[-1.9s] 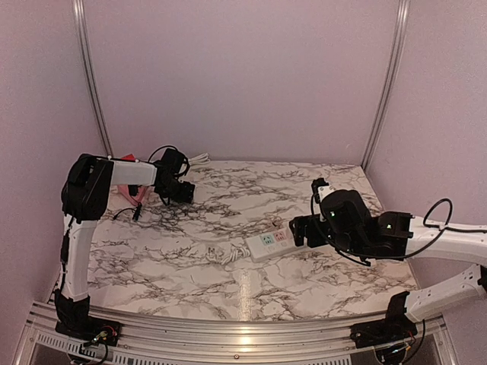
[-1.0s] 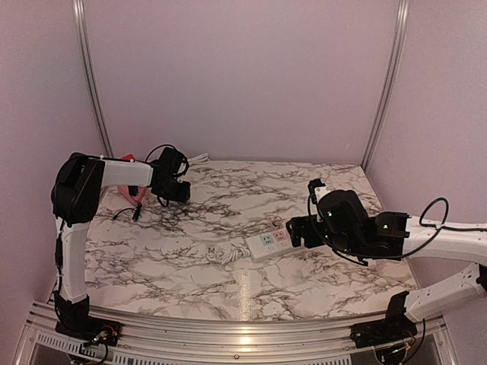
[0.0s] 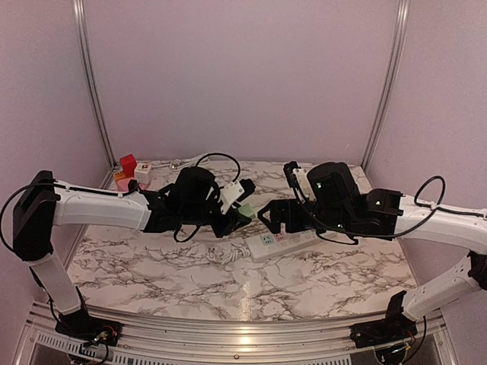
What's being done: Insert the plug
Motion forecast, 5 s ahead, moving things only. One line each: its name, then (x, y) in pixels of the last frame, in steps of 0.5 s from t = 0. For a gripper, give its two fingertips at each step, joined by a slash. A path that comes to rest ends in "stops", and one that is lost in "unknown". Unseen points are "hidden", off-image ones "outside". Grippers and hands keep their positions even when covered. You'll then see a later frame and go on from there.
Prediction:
green plug adapter: (246, 211) (247, 227) (249, 229) (250, 229) (251, 229) (251, 230) (252, 230) (264, 224) (277, 217) (278, 218) (273, 224)
robot's left gripper: (242, 210)/(248, 221) (245, 222)/(250, 235) (248, 222)/(253, 237) (248, 222)/(253, 237) (248, 221)/(253, 236) (248, 222)/(253, 237) (248, 221)/(253, 236) (243, 215)/(256, 251) (240, 224)/(255, 257) (233, 222)/(252, 251) (217, 222)/(240, 242)
robot's right gripper: (259, 214)/(288, 211) (252, 223)/(271, 221) (248, 222)/(260, 221) (243, 229)/(251, 228) (247, 223)/(256, 223) (246, 223)/(254, 223) (247, 226)/(250, 226) (259, 223)/(264, 222) (280, 211)/(285, 207) (272, 222)/(275, 216) (268, 224)/(268, 218)

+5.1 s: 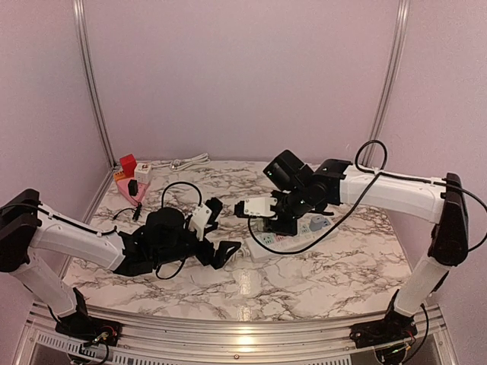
green plug adapter: (271, 225) (272, 226) (272, 229) (272, 233) (272, 233) (274, 230) (271, 233) (257, 246) stops
white power strip: (292, 239) (292, 239) (292, 238) (293, 238) (295, 238) (299, 237) (297, 240) (285, 252) stops
robot's left gripper: (218, 225)/(240, 245) (216, 224)/(237, 244) (216, 229)/(236, 248) (218, 235)/(237, 253) (218, 236)/(236, 255) (218, 237)/(236, 255) (216, 235)/(234, 251) (191, 226)/(211, 234) (181, 220)/(202, 224) stops
robot's right gripper: (266, 229)/(266, 223) (271, 231)/(271, 225) (271, 234)/(270, 229) (271, 240)/(270, 235) (272, 239)/(271, 234) (277, 233)/(277, 227) (273, 238)/(272, 233) (258, 253)/(257, 247) stops

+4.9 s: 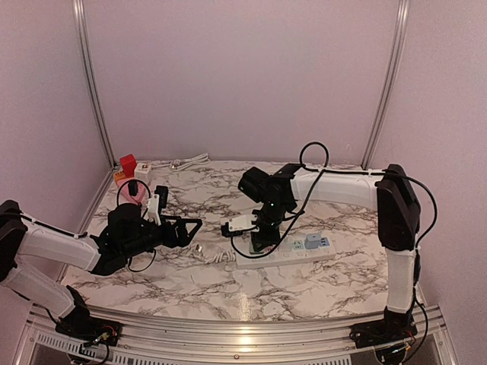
robot's left gripper: (181, 219)/(201, 222) (181, 218)/(201, 221) (181, 219)/(201, 222) (181, 220)/(201, 222) (183, 221)/(202, 223) (183, 222)/(202, 224) (183, 222)/(202, 224) (183, 222)/(202, 224) (183, 221)/(202, 223) (189, 228)/(206, 230) (208, 236)/(220, 240)
robot's right gripper: (258, 252)/(258, 247) (257, 250)/(256, 245) (257, 249)/(256, 244) (257, 249)/(256, 243) (257, 244)/(257, 238) (257, 246)/(256, 240) (256, 247)/(256, 239) (256, 246)/(255, 234) (270, 201)/(286, 173) (317, 202)/(344, 197) (315, 208)/(340, 209)

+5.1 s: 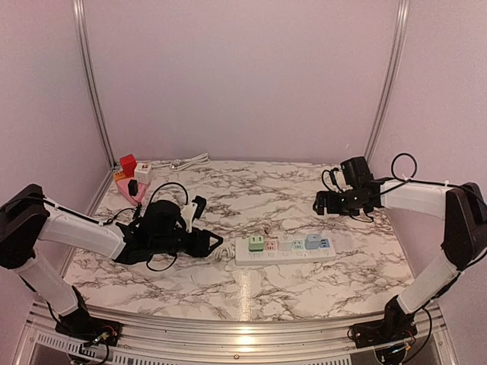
green plug adapter: (256, 243) (256, 243) (256, 243) (256, 237) (259, 227) (260, 225) (260, 225) (260, 225) (252, 224) (241, 222) (229, 220)
white power strip: (285, 251) (285, 251) (285, 251) (284, 249) (284, 247) (285, 247) (284, 247) (284, 248) (271, 252) (250, 255) (227, 256)
robot's left gripper: (210, 237)/(222, 241) (214, 256)/(222, 259) (222, 258)/(225, 259) (221, 249)/(223, 249) (229, 227)/(231, 227) (219, 217)/(223, 217) (207, 213)/(212, 213) (206, 213)/(212, 213) (206, 214)/(211, 214) (205, 216)/(211, 216) (191, 223)/(212, 222)
robot's right gripper: (314, 207)/(340, 208) (314, 205)/(339, 207) (314, 211)/(339, 213) (312, 219)/(336, 221) (317, 224)/(338, 231) (322, 232)/(340, 243) (310, 243)/(327, 251) (312, 246)/(331, 253) (290, 267)/(310, 267) (228, 275)/(249, 268) (207, 258)/(230, 246)

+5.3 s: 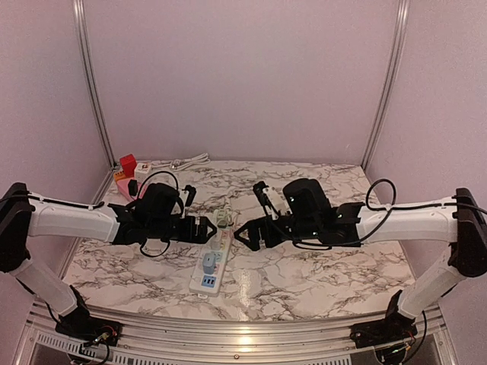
green plug adapter: (222, 219) (222, 219) (223, 218) (229, 215) (217, 200) (208, 188) (195, 182) (185, 177) (180, 176) (174, 175) (172, 177)
white power strip: (214, 256) (214, 256) (214, 256) (213, 252) (204, 232) (197, 217) (185, 209) (174, 202) (166, 200) (161, 200) (159, 202)
robot's left gripper: (191, 229)/(216, 231) (195, 251)/(223, 261) (196, 256)/(224, 268) (197, 254)/(220, 265) (189, 236)/(211, 244) (182, 221)/(203, 228) (169, 211)/(190, 215) (153, 210)/(178, 214) (144, 207)/(169, 211) (140, 208)/(165, 212) (136, 210)/(162, 212)
robot's right gripper: (235, 235)/(259, 226) (261, 220)/(287, 214) (264, 226)/(290, 218) (265, 229)/(291, 222) (267, 232)/(293, 225) (272, 235)/(298, 227) (272, 236)/(298, 228) (272, 236)/(298, 229) (270, 240)/(295, 232) stops

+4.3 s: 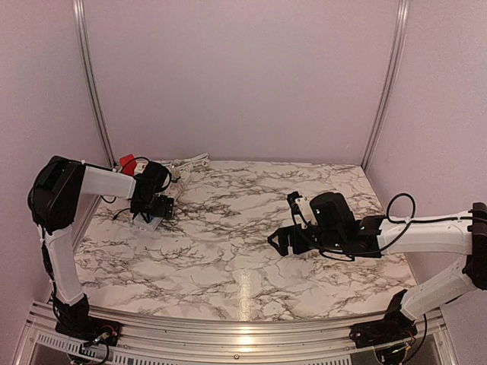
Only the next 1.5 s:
robot's left gripper: (141, 207)/(166, 211) (138, 210)/(164, 213) (141, 201)/(167, 202) (138, 185)/(164, 179)

